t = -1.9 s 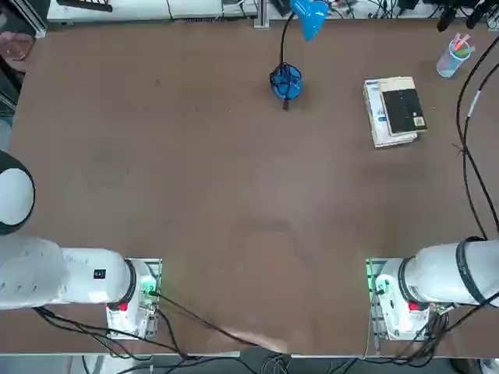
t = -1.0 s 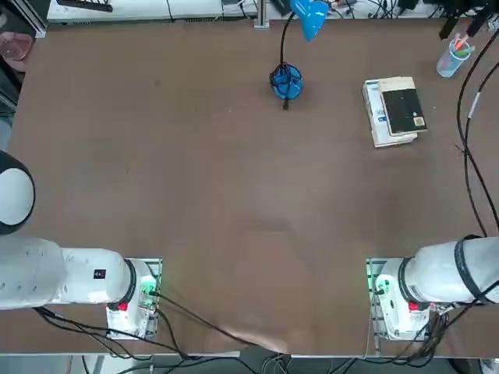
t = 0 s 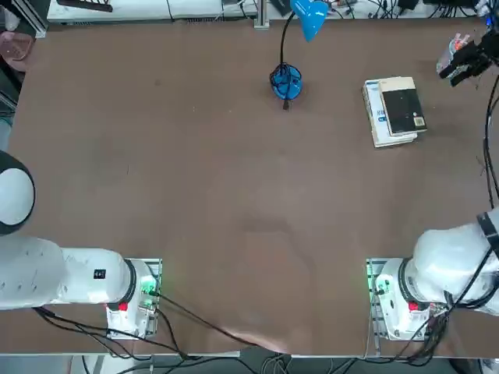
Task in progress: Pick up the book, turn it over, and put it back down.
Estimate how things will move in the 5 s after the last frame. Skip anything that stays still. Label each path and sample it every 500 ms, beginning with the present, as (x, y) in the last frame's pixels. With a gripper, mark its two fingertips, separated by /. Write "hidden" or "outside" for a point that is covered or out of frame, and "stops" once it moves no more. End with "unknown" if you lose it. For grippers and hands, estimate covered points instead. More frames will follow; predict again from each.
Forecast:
black book with cream band: (402, 105) (402, 105) (402, 105) (402, 105) (402, 105) (402, 105) (403, 104) (404, 103) (406, 101) (423, 87) (444, 65)
right gripper: (441, 76)/(453, 85) (426, 81)/(431, 94) (423, 86)/(426, 99) (424, 91)/(426, 104) (420, 97)/(422, 110) (414, 98)/(416, 110) (412, 98)/(413, 108) (413, 97)/(415, 104) (415, 95)/(417, 100) (434, 74)/(435, 78) (455, 44)/(458, 48)

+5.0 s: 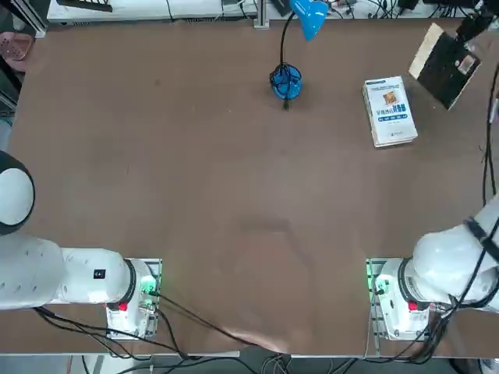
black book with cream band: (444, 65) (431, 63) (410, 72) (400, 81) (394, 88) (390, 96) (388, 100) (388, 102) stops
right gripper: (455, 44)/(458, 48) (429, 49)/(431, 49) (404, 63)/(407, 62) (393, 77)/(395, 75) (386, 90)/(388, 87) (381, 99)/(384, 96) (379, 103)/(382, 101) (379, 106)/(381, 104) stops

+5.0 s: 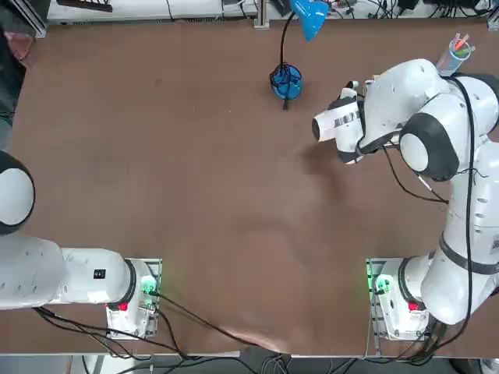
right gripper: (378, 109)/(380, 107) (379, 108)/(381, 105) (379, 107)/(381, 104) (380, 106)/(382, 102) (381, 105)/(382, 101) (382, 104)/(383, 100) (383, 104)/(384, 98) (383, 105)/(384, 95) (383, 105)/(384, 93) (376, 101)/(380, 86) (369, 90)/(381, 77)

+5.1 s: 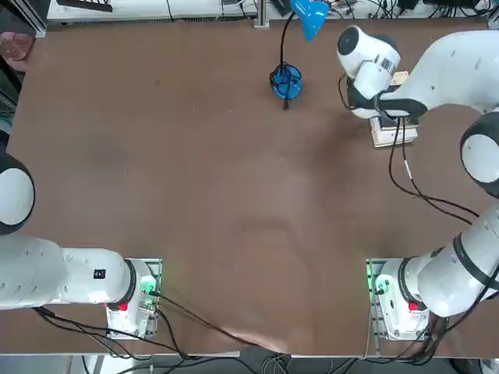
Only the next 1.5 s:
right gripper: (368, 87)/(382, 75) (374, 70)/(396, 61) (395, 50)/(421, 41) (420, 23)/(448, 19)

